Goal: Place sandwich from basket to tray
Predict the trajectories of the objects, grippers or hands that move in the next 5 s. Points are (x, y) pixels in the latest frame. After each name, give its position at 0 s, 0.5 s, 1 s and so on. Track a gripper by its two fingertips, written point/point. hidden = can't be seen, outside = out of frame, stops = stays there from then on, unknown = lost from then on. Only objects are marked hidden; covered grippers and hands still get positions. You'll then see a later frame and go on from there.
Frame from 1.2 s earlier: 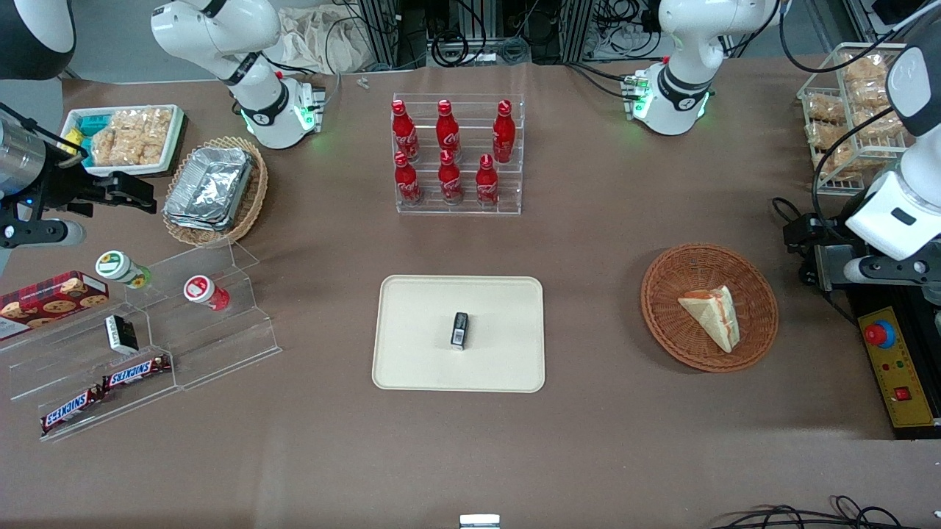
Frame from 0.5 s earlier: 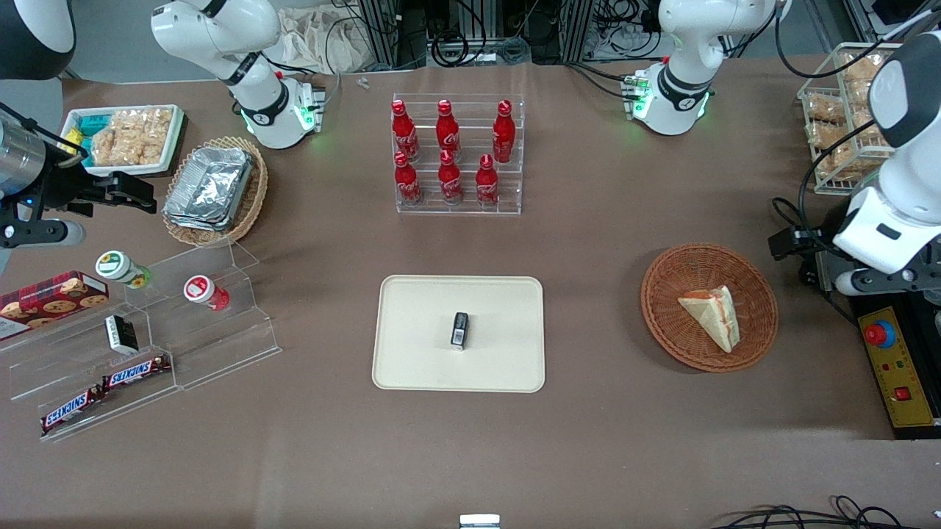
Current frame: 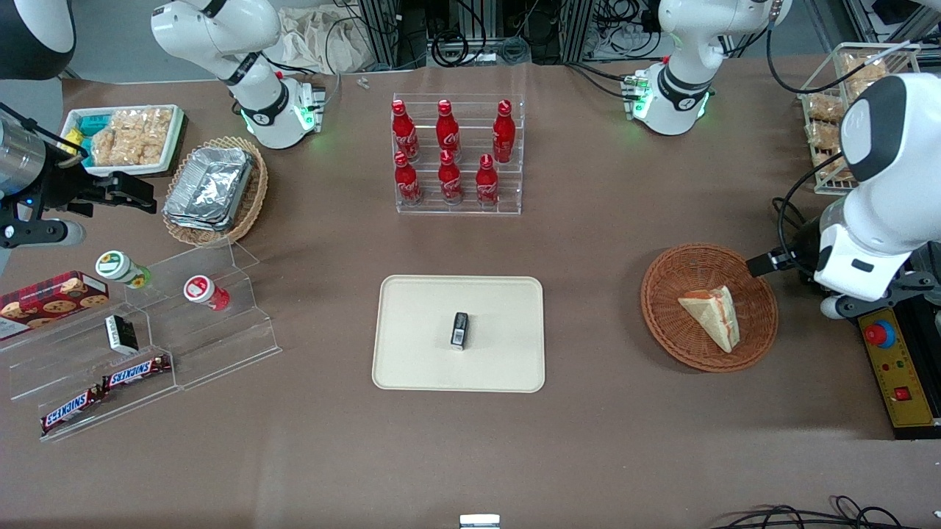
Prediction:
wrapped triangular sandwich: (713, 314) (713, 314) (713, 314) (713, 314) (713, 314) (713, 314) (713, 314) (725, 314) (738, 304) hidden hidden
gripper: (757, 277)/(808, 259) (744, 287)/(788, 265) (727, 296)/(766, 274) (714, 305)/(748, 285) (718, 313)/(749, 292) (712, 317)/(742, 296) (713, 316)/(727, 306) (723, 316)/(731, 311) (747, 303)/(754, 300) (661, 287)/(670, 287) (553, 287)/(560, 287)

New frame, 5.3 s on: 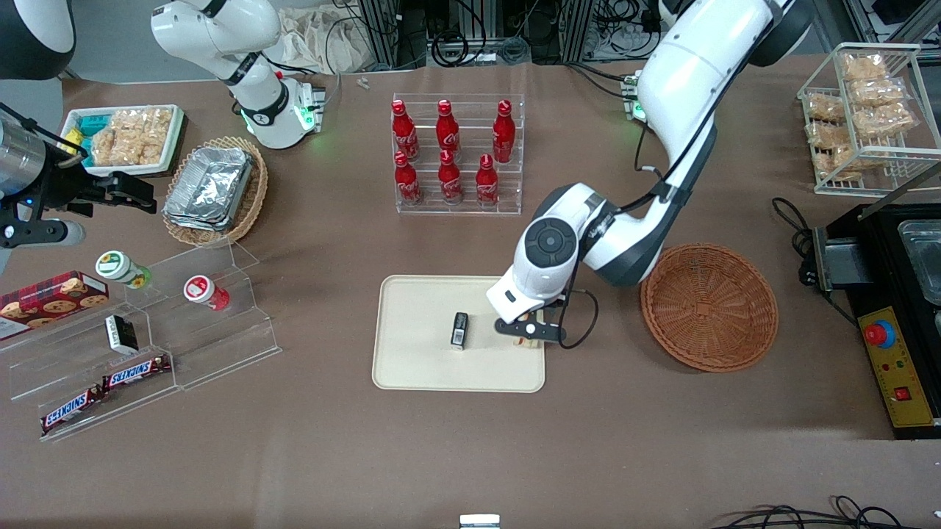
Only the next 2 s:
gripper: (526, 307)/(533, 308) (512, 330)/(520, 331) (499, 340)/(535, 343) (555, 338)/(604, 336) (655, 275)/(708, 271)

